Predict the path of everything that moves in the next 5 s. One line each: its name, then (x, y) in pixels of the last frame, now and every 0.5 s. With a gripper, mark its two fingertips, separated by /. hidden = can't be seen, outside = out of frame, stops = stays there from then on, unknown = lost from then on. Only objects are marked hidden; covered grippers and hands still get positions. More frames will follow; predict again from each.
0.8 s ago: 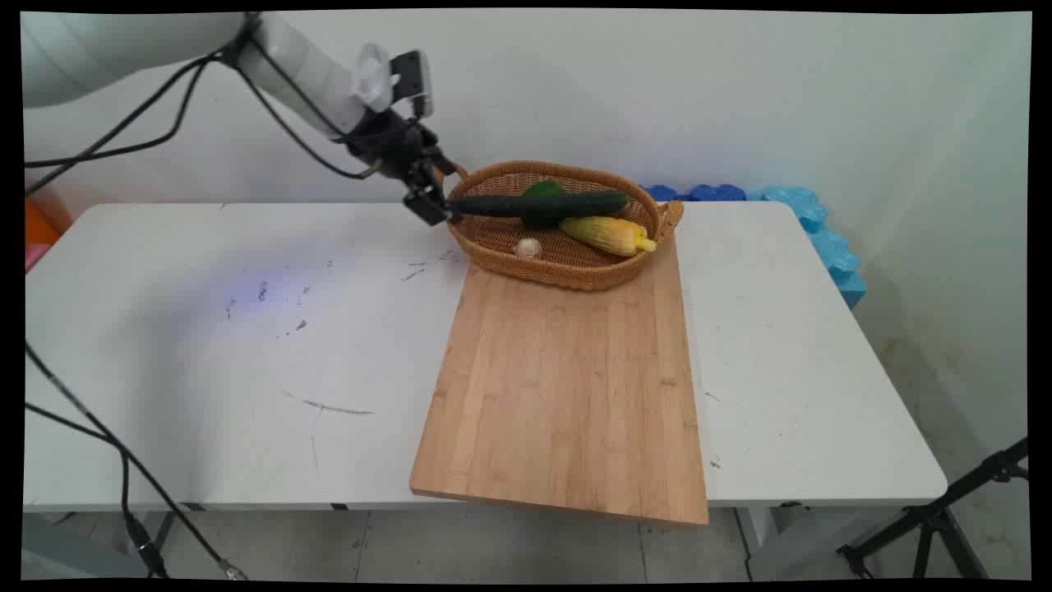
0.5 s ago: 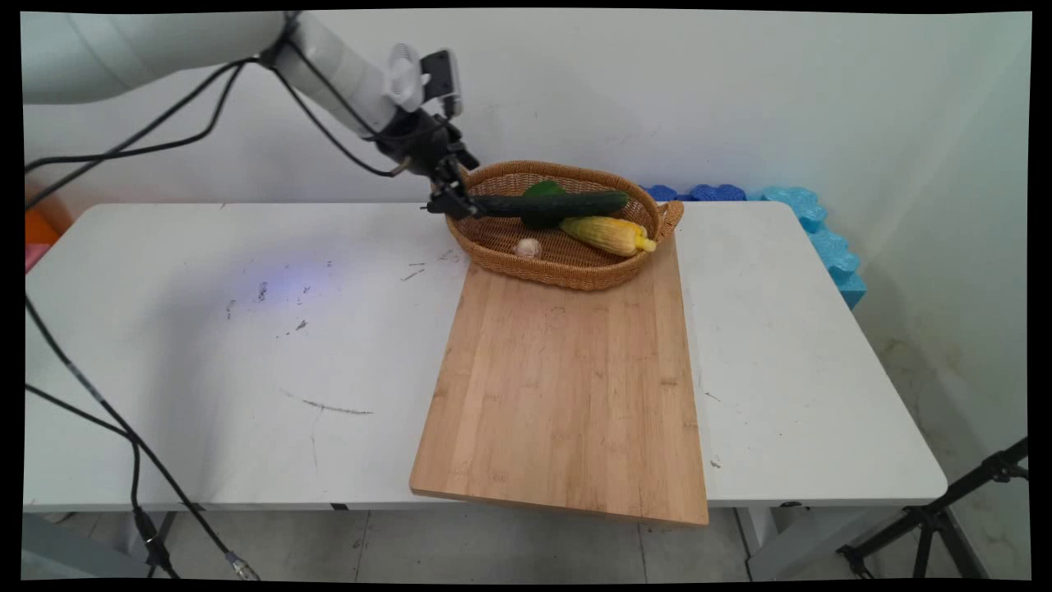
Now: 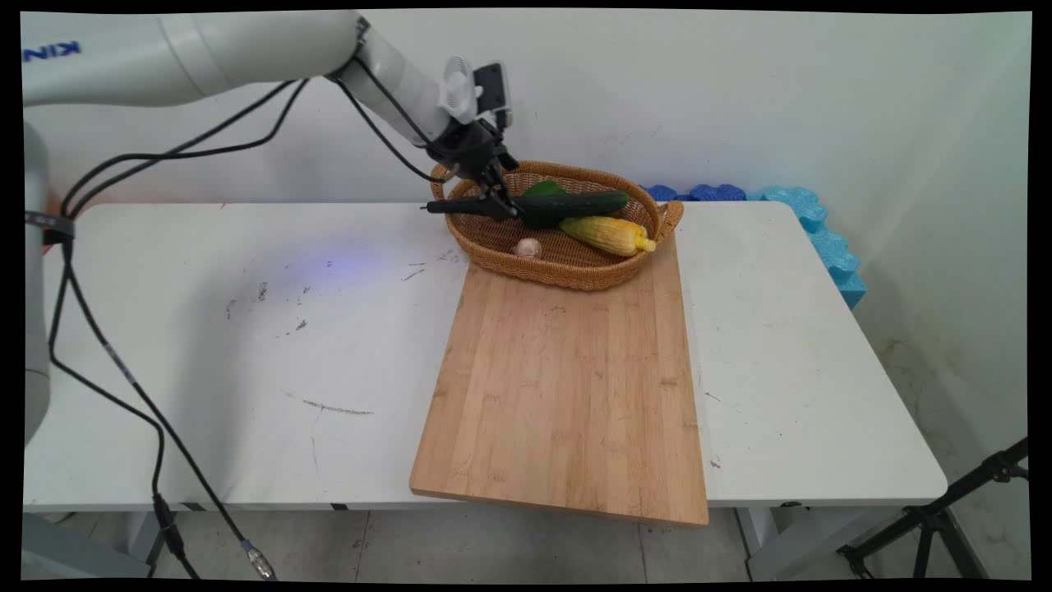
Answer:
dark green cucumber: (533, 206) (533, 206) (533, 206) (533, 206) (533, 203) (533, 192) (530, 184) (526, 200) (524, 228) (525, 260) (530, 287)
black two-finger gripper: (511, 217)/(523, 179) (529, 230)/(540, 190) (542, 238)/(551, 196) (546, 232)/(551, 201) (546, 220)/(549, 199) (546, 205)/(549, 185) (544, 196)/(548, 176) (543, 212)/(546, 191) (542, 242)/(545, 220) (542, 274)/(545, 252) (547, 301)/(550, 279)

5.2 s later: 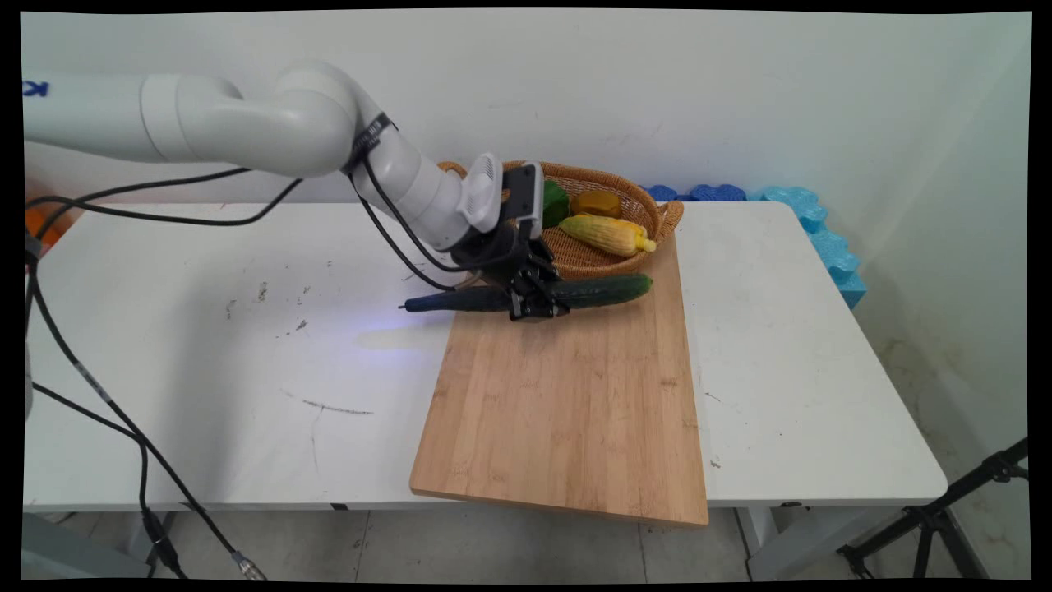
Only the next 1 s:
dark green cucumber: (533, 296) (540, 307) (546, 317)
black two-finger gripper: (551, 309)/(552, 288) (558, 321)/(558, 298) (564, 331)/(564, 309)

